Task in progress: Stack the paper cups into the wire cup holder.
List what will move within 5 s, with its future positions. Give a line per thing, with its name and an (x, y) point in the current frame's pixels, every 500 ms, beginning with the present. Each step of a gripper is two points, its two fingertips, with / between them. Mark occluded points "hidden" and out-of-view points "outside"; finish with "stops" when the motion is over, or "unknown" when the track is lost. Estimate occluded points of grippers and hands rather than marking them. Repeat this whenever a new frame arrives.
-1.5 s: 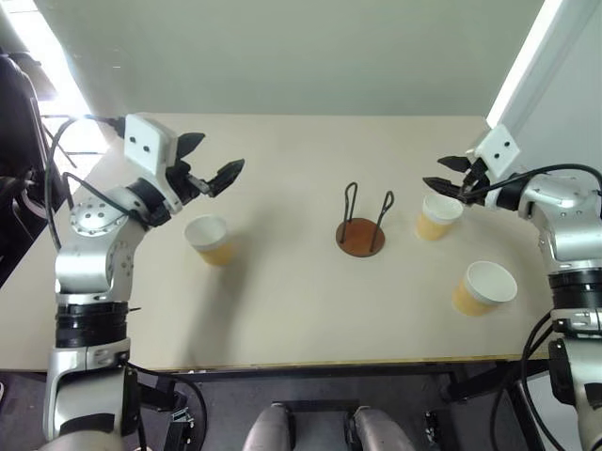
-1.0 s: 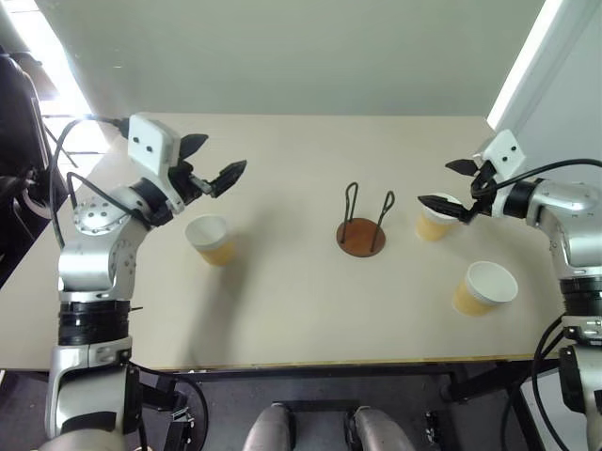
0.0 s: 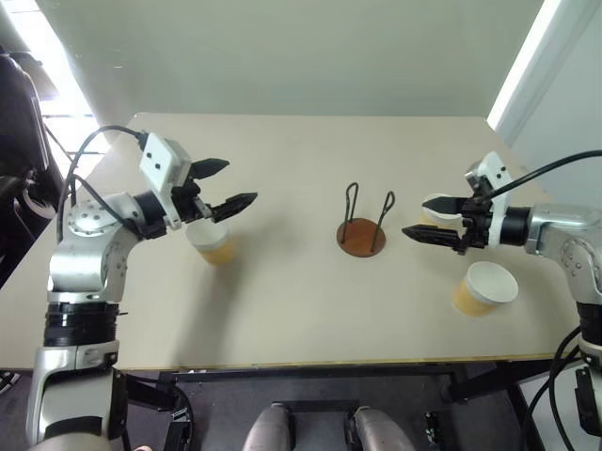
wire cup holder with wooden base: (363, 225) (363, 225) (363, 225) (359, 224) (355, 220) (352, 219) (351, 218) (348, 219) (342, 228) (346, 240) (348, 246)
right gripper: (421, 204)/(402, 229) (405, 208)/(382, 230) (389, 213)/(363, 231) (376, 208)/(349, 225) (373, 203)/(344, 222) (367, 201)/(340, 222) (363, 203)/(342, 223) (356, 213)/(353, 217) (353, 219)/(351, 223) (357, 231)/(355, 234) (359, 237)/(357, 241)

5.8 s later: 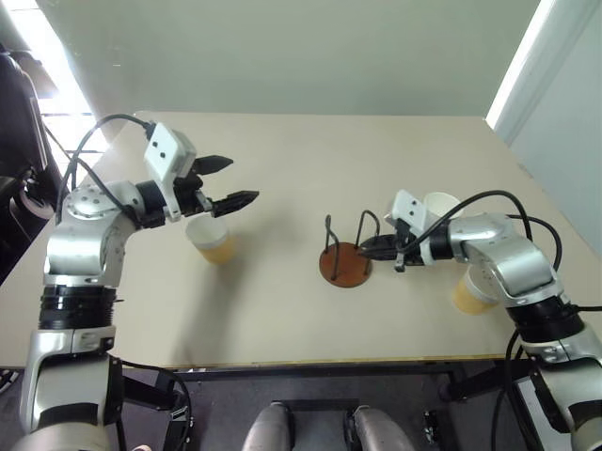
yellow and white paper cup: (438, 216) (438, 216) (438, 216) (438, 216) (438, 216) (438, 216) (440, 210) (425, 189) (408, 176) (397, 181) (390, 183)
left gripper: (234, 162)/(260, 193) (235, 161)/(260, 193) (241, 162)/(263, 197) (250, 166)/(266, 203) (259, 169)/(270, 208) (259, 170)/(269, 210) (256, 176)/(266, 215) (264, 179)/(271, 217) (286, 185)/(288, 223) (291, 190)/(287, 230) (290, 189)/(284, 230)
right gripper: (359, 246)/(357, 252) (373, 237)/(367, 263) (393, 228)/(388, 256) (417, 218)/(416, 244) (441, 208)/(444, 231) (442, 211)/(449, 233) (447, 212)/(451, 223) (438, 197)/(440, 202) (424, 188)/(426, 193) (414, 197)/(416, 201) (406, 200)/(408, 205)

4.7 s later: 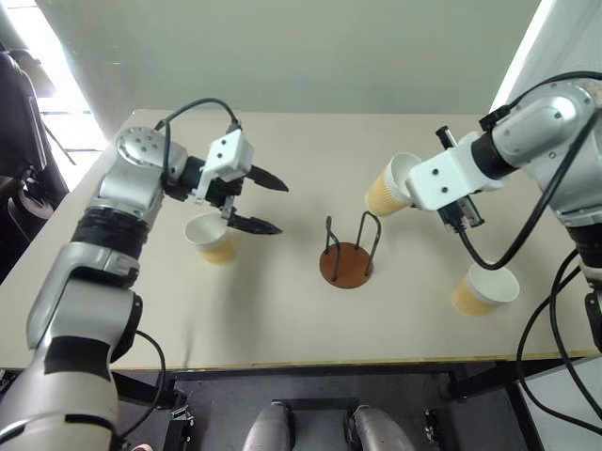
wire cup holder with wooden base: (347, 255) (341, 259) (334, 263) stops
yellow and white paper cup: (393, 185) (388, 180) (382, 172) (359, 175) (352, 198) (342, 232) (337, 253) stops
left gripper: (289, 191)/(282, 232) (290, 187)/(284, 229) (290, 184)/(284, 225) (291, 184)/(285, 225) (291, 185)/(285, 225) (291, 186)/(285, 227) (281, 189)/(275, 231) (228, 207)/(218, 247) (200, 211)/(189, 254) (202, 217)/(189, 257) (205, 233)/(190, 268)
right gripper: (410, 202)/(412, 207) (404, 197)/(406, 202) (400, 190)/(402, 195) (378, 193)/(380, 197) (371, 215)/(373, 220) (355, 220)/(367, 238) (350, 210)/(367, 242) (384, 150)/(385, 193) (386, 152)/(387, 195) (388, 161)/(390, 202) (387, 164)/(389, 207)

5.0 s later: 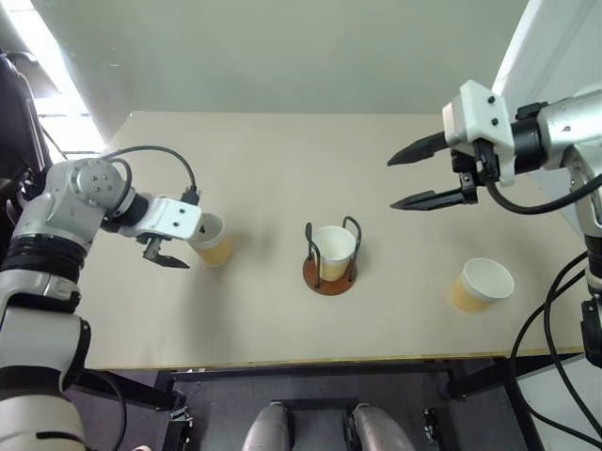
wire cup holder with wooden base: (332, 261) (332, 261) (333, 261) (337, 262) (340, 262) (343, 261) stops
yellow and white paper cup: (334, 253) (334, 253) (335, 253) (340, 253) (343, 253) (347, 252) stops
yellow and white paper cup: (209, 240) (210, 230) (247, 190) (292, 172) (312, 179) (332, 188) (335, 195) (338, 205) (344, 224) (351, 246) (352, 247)
yellow and white paper cup: (483, 286) (483, 286) (484, 286) (488, 287) (493, 289) (496, 288) stops
left gripper: (205, 233)/(190, 268) (207, 238)/(201, 249) (245, 202)/(242, 208) (285, 187)/(282, 194) (303, 192)/(300, 199) (321, 199)/(318, 207) (324, 206)/(321, 213) (327, 215)/(323, 222) (337, 212)/(320, 229) (351, 198)/(320, 234) (352, 183)/(333, 226)
right gripper: (387, 164)/(389, 207) (386, 168)/(389, 209) (398, 176)/(401, 216) (413, 185)/(419, 225) (420, 191)/(427, 230) (426, 198)/(435, 239) (432, 201)/(440, 241) (428, 204)/(438, 245) (427, 205)/(436, 246) (446, 219)/(455, 259) (492, 251)/(503, 290)

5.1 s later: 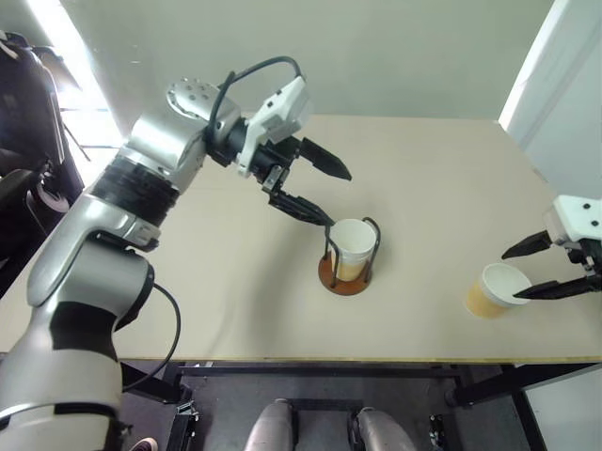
yellow and white paper cup: (499, 290) (499, 290) (499, 290) (498, 286) (473, 228) (433, 198) (397, 187) (380, 189) (369, 203) (359, 220) (355, 222)
left gripper: (352, 179)/(336, 225) (355, 178)/(338, 223) (350, 177)/(334, 222) (330, 176)/(318, 219) (300, 187)/(293, 224) (300, 202)/(292, 239) (304, 215)/(295, 250) (307, 217)/(298, 252) (305, 217)/(296, 252) (302, 213)/(293, 249) (296, 192)/(285, 233)
right gripper: (501, 257)/(513, 296) (499, 282)/(514, 319) (505, 297)/(522, 331) (514, 295)/(515, 301) (488, 241)/(489, 246) (449, 212)/(451, 217) (413, 202)/(415, 207) (396, 204)/(398, 208) (385, 218)/(387, 222) (376, 232)/(378, 237) (373, 234)/(375, 239)

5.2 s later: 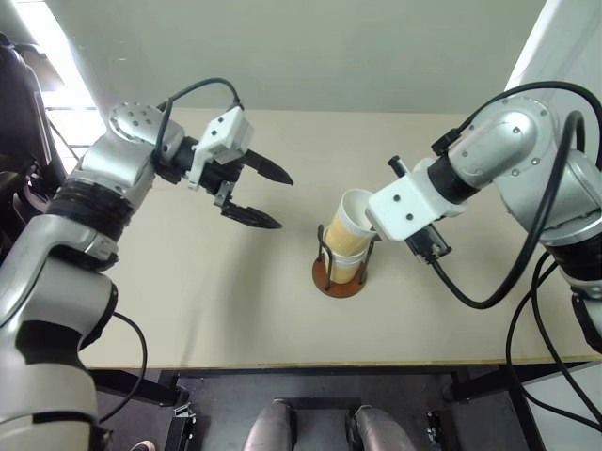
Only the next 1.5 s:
yellow and white paper cup: (354, 224) (350, 229) (346, 237) (340, 242)
left gripper: (293, 184)/(282, 226) (285, 180)/(277, 221) (277, 174)/(272, 212) (261, 177)/(262, 210)
right gripper: (372, 235)/(373, 240) (375, 215)/(376, 228) (379, 189)/(379, 214) (391, 160)/(386, 191)

